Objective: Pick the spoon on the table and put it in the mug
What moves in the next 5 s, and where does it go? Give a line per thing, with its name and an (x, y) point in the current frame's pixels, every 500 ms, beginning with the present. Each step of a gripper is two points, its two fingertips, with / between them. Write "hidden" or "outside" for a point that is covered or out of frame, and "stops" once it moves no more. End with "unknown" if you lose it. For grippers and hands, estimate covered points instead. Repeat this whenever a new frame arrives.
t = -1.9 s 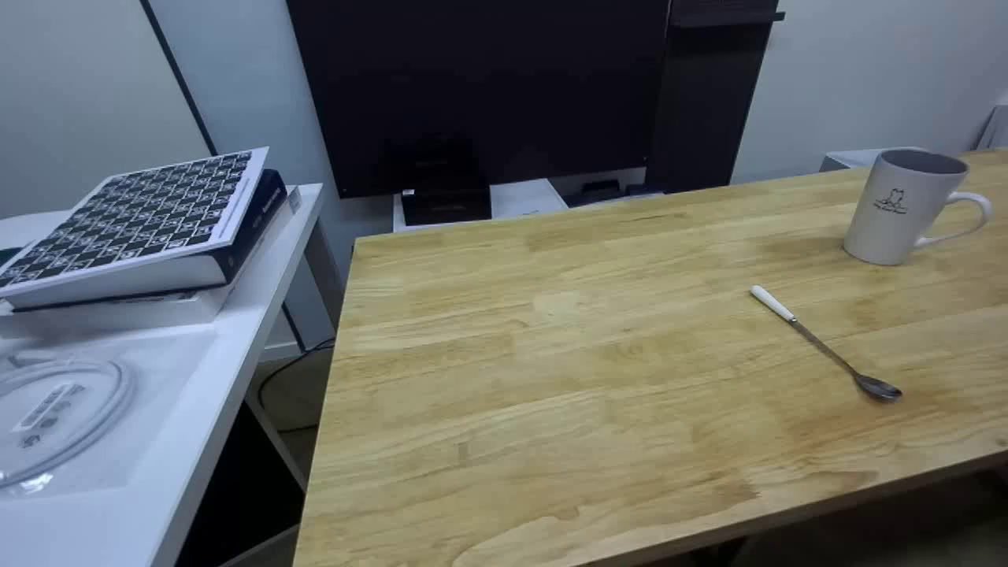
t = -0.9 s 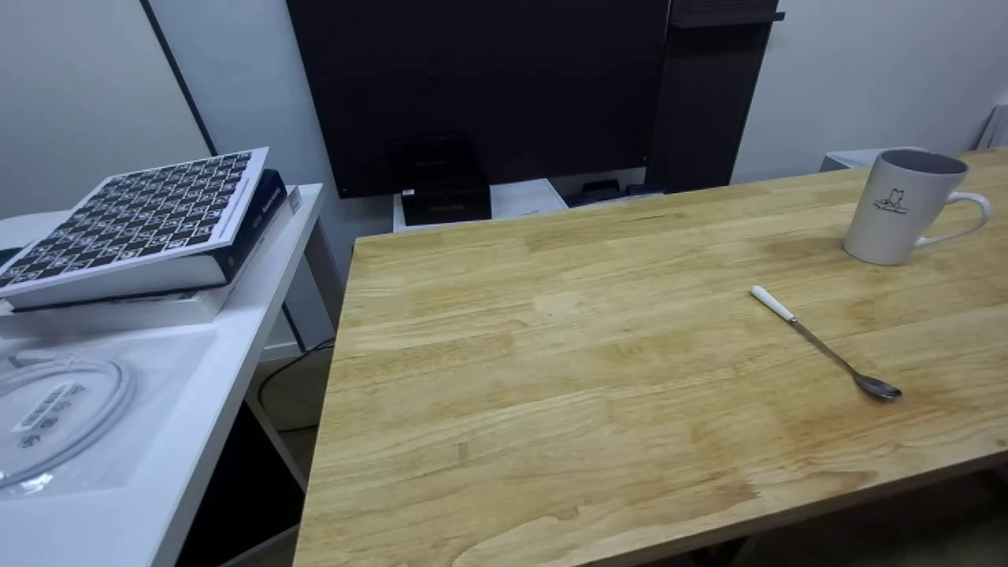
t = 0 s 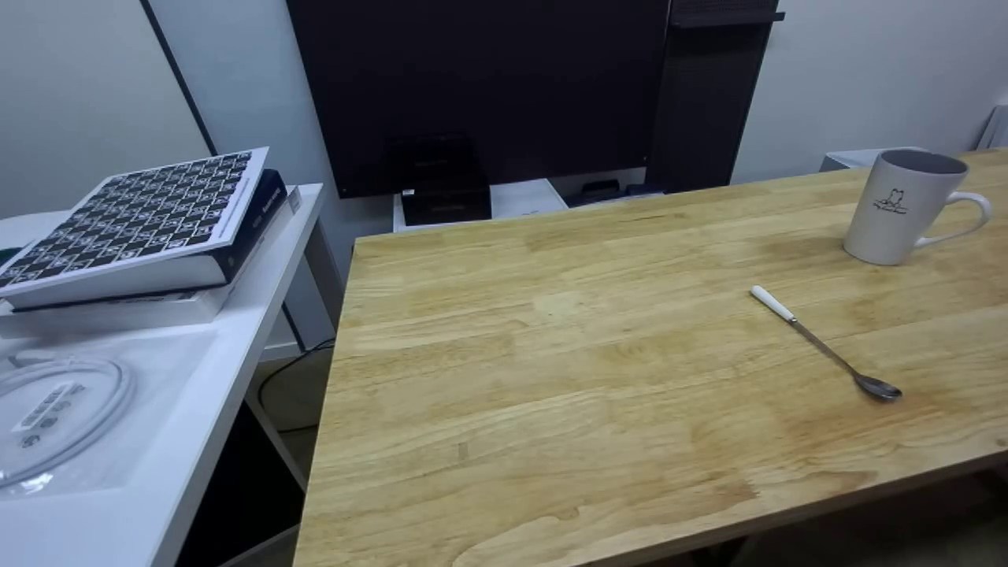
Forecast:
gripper: outside outside outside (968, 164)/(908, 178) (858, 200)/(789, 213) (805, 225)/(736, 237) (810, 251)/(744, 264) (807, 253)/(742, 267) (797, 267)/(735, 280) (803, 274)/(744, 288) (802, 288)/(747, 301)

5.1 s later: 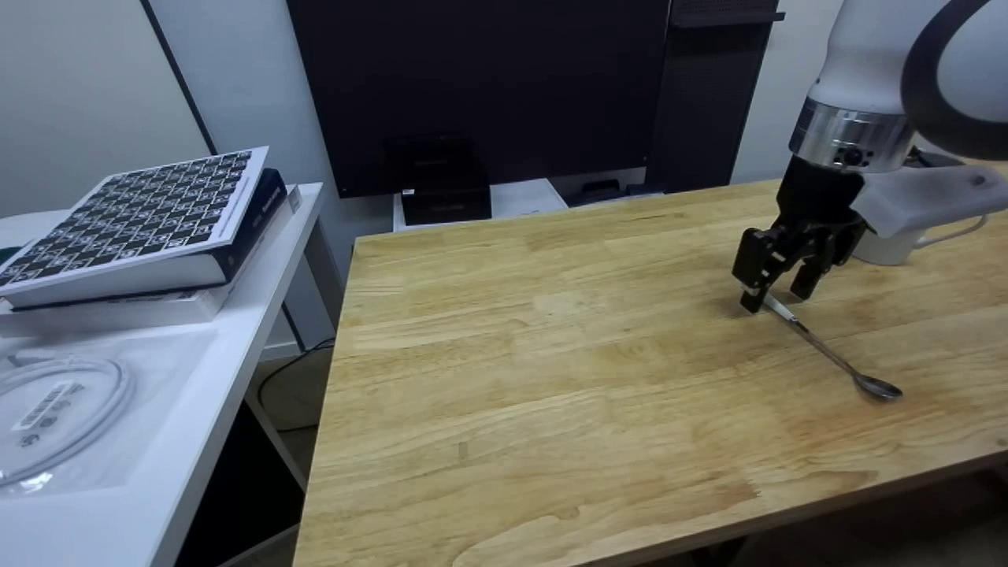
long metal spoon with white handle: (825, 346) (828, 346) (831, 326) (835, 279) (857, 225) (886, 177) (896, 138) (904, 97) (915, 75) (924, 84) (923, 101)
gripper: (797, 294)/(749, 307) (772, 302)/(754, 308) (773, 296)/(765, 299) (776, 246)/(767, 248) (794, 191)/(785, 194) (830, 141)/(820, 145) (849, 102)/(838, 106) (864, 50)/(851, 55) (884, 21)/(871, 27) (899, 28)/(886, 34) (902, 49)/(888, 54)

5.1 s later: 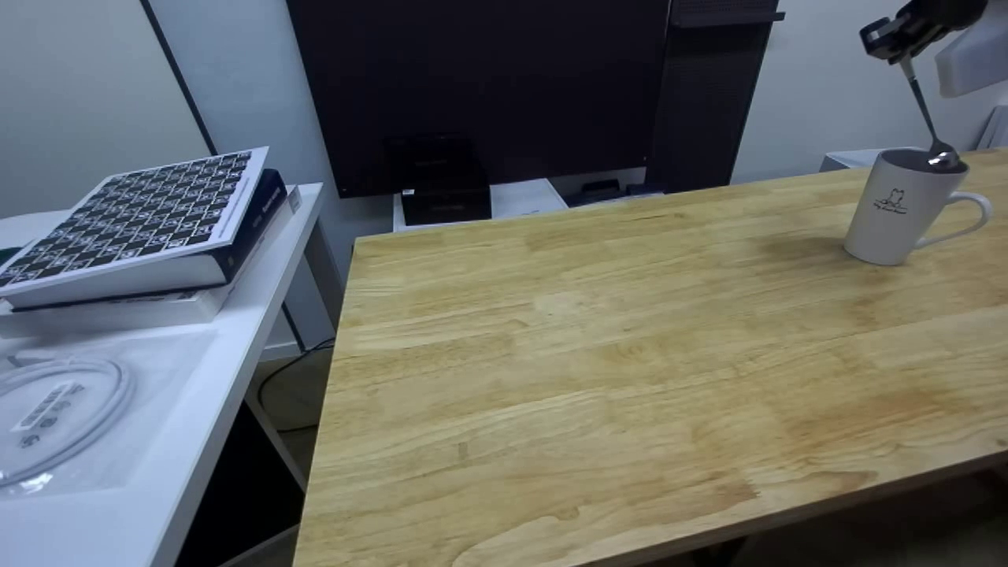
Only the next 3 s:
long metal spoon with white handle: (923, 104) (916, 119) (907, 141) (900, 163) (890, 181) stops
gripper: (902, 51)/(888, 56) (898, 59)/(885, 64) (893, 86)/(879, 90) (898, 103)/(882, 107) (917, 86)/(856, 103) (913, 76)/(826, 97) (904, 144)/(821, 158)

